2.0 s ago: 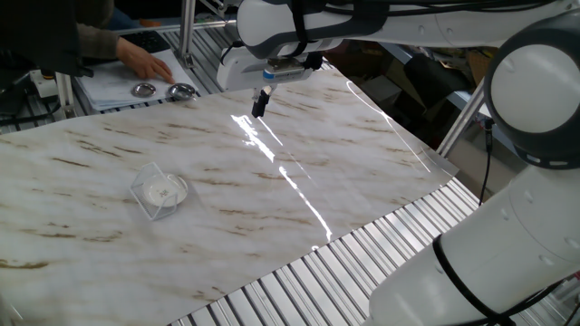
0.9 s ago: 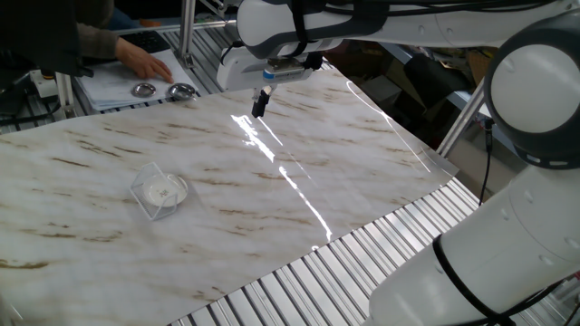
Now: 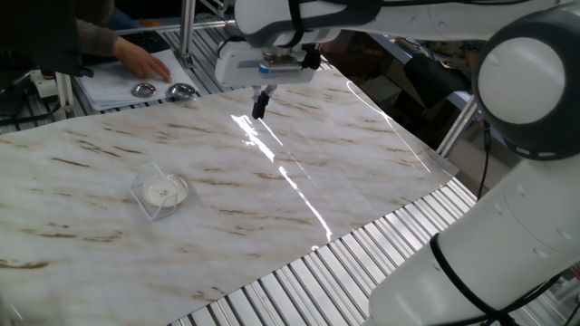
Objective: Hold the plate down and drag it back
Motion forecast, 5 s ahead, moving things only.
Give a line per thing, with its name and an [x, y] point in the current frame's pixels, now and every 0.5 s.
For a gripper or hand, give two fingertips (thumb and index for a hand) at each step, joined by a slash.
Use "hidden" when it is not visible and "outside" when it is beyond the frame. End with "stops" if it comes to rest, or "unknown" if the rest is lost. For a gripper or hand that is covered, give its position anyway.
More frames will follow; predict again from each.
human hand: [142, 77]/[170, 81] [102, 23]/[122, 18] outside outside outside outside outside outside outside outside outside
gripper: [258, 116]/[258, 116] [255, 120]/[255, 120] [254, 122]/[254, 122] [251, 126]/[251, 126] [246, 133]/[246, 133] [244, 136]/[244, 136] [244, 136]/[244, 136] [244, 136]/[244, 136] [242, 136]/[242, 136] [235, 142]/[235, 142] [226, 151]/[226, 151]

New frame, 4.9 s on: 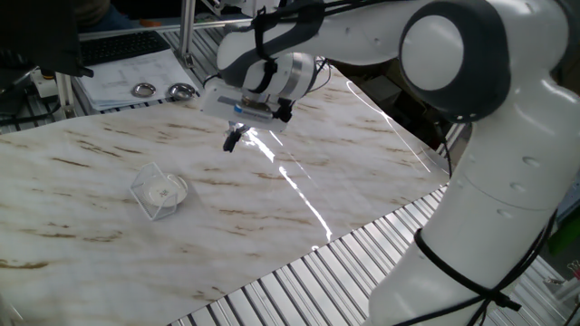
gripper: [228, 149]/[228, 149] [222, 157]/[222, 157] [218, 160]/[218, 160] [219, 160]/[219, 160] [219, 161]/[219, 161] [218, 161]/[218, 161] [204, 167]/[204, 167] [197, 172]/[197, 172] [190, 178]/[190, 178] [185, 180]/[185, 180] [186, 180]/[186, 180]

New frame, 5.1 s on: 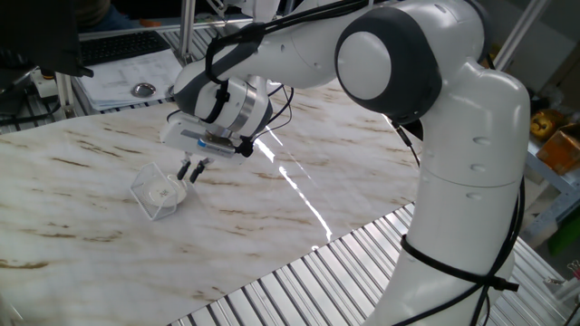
gripper: [186, 180]/[186, 180] [186, 180]/[186, 180] [186, 180]/[186, 180] [196, 189]/[164, 182] [194, 191]/[162, 185] [192, 192]/[160, 186] [192, 192]/[159, 186] [192, 192]/[159, 186] [192, 192]/[159, 186] [181, 186]/[181, 186] [186, 183]/[186, 183]

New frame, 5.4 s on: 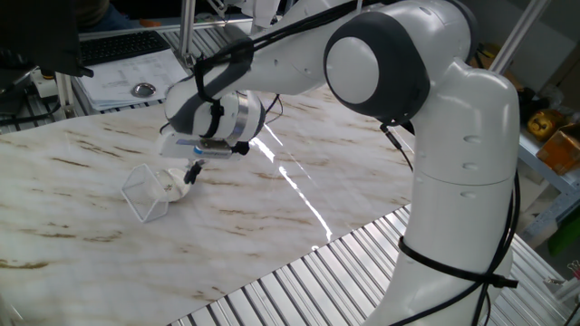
small white plate: [169, 186] [178, 183] [186, 180] [192, 177] [197, 175] [203, 172] stops
gripper: [190, 181]/[190, 181] [198, 177]/[198, 177] [203, 175]/[203, 175] [210, 171]/[210, 171] [213, 170]/[213, 170] [220, 168]/[220, 168] [220, 168]/[220, 168] [220, 168]/[220, 168] [231, 165]/[211, 171] [236, 160]/[207, 168] [234, 159]/[204, 167]

